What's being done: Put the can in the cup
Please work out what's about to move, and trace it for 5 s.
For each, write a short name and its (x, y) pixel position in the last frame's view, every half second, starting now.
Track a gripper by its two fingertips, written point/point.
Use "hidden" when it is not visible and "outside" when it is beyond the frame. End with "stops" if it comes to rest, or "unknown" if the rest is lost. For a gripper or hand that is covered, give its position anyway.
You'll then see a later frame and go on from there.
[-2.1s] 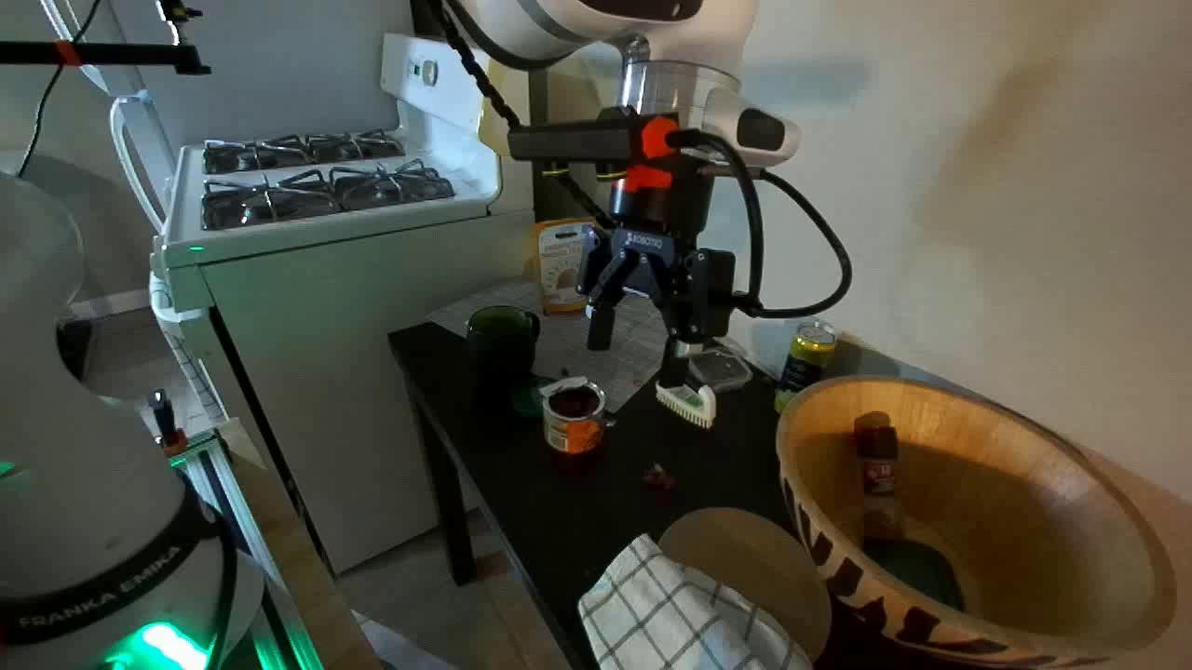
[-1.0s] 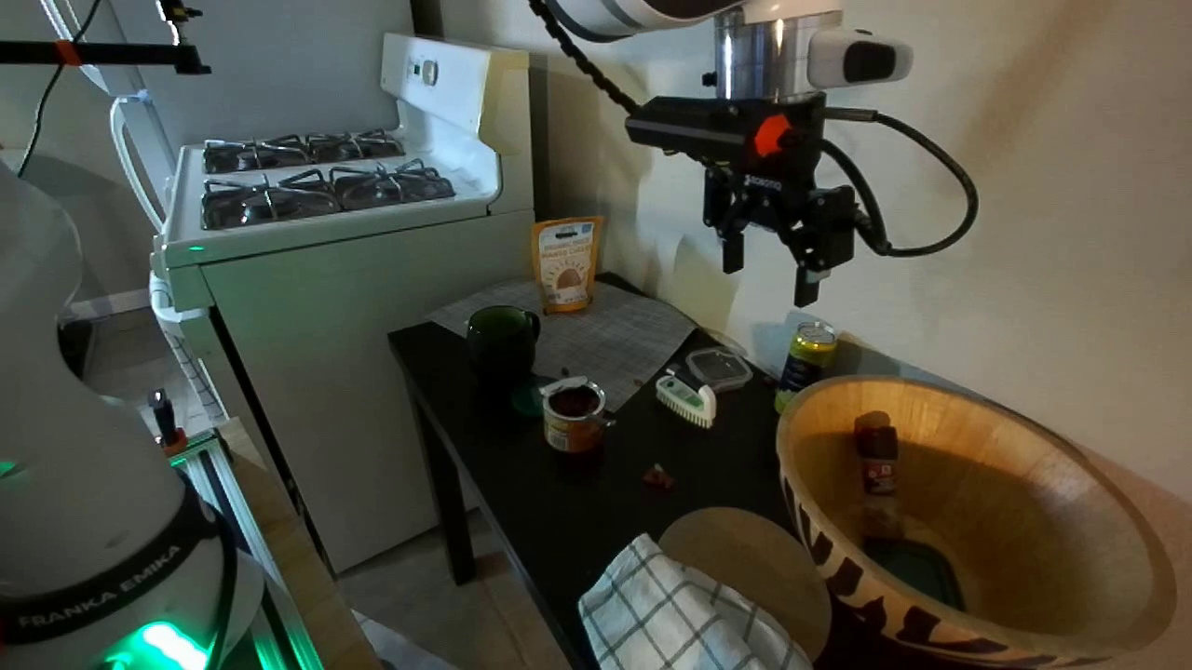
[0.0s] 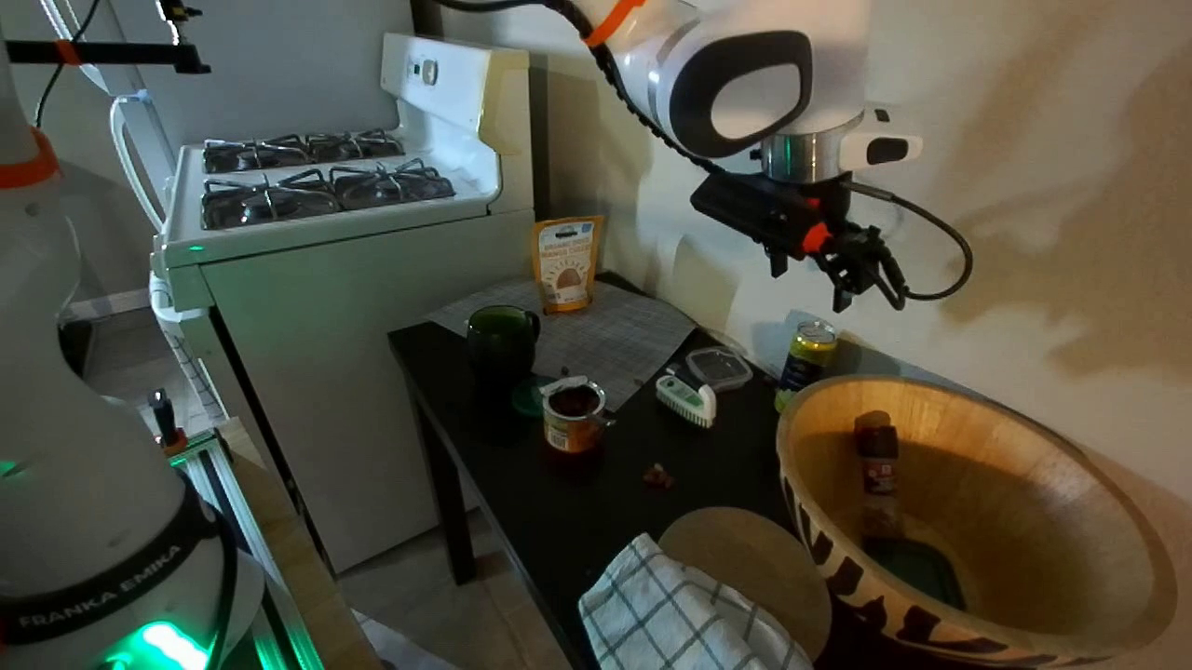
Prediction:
yellow drink can: (805, 369) (805, 369) (805, 369) (805, 369) (805, 369) (804, 369) (790, 361) (745, 329) (674, 272) (617, 239) (550, 257)
gripper: (840, 308)/(781, 277) (839, 335)/(783, 308) (843, 332)/(787, 305) (844, 342)/(790, 315) (843, 349)/(790, 321) (836, 352)/(798, 331) (824, 347)/(790, 329) (789, 311)/(750, 299) (689, 230)/(649, 228) (638, 197)/(597, 196) (562, 226)/(522, 234)

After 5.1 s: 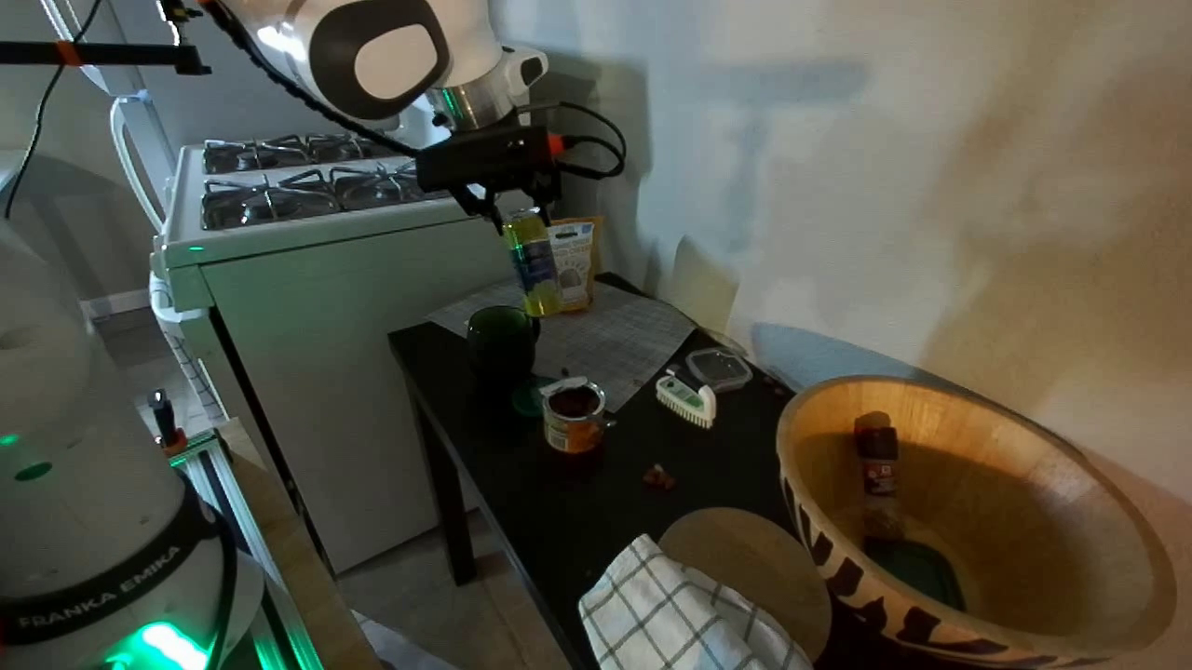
yellow drink can: (533, 262) (517, 222) (509, 239) (498, 256) (494, 267) (497, 277) (498, 288) (500, 299) (508, 318) (507, 330) (505, 331)
gripper: (547, 222)/(507, 231) (529, 179)/(489, 189) (527, 195)/(486, 203) (519, 221)/(476, 222) (514, 231)/(472, 231) (518, 242)/(477, 240) (522, 254)/(482, 253) (520, 265)/(481, 264) (528, 281)/(490, 281) (525, 287)/(483, 288) (532, 268)/(476, 270)

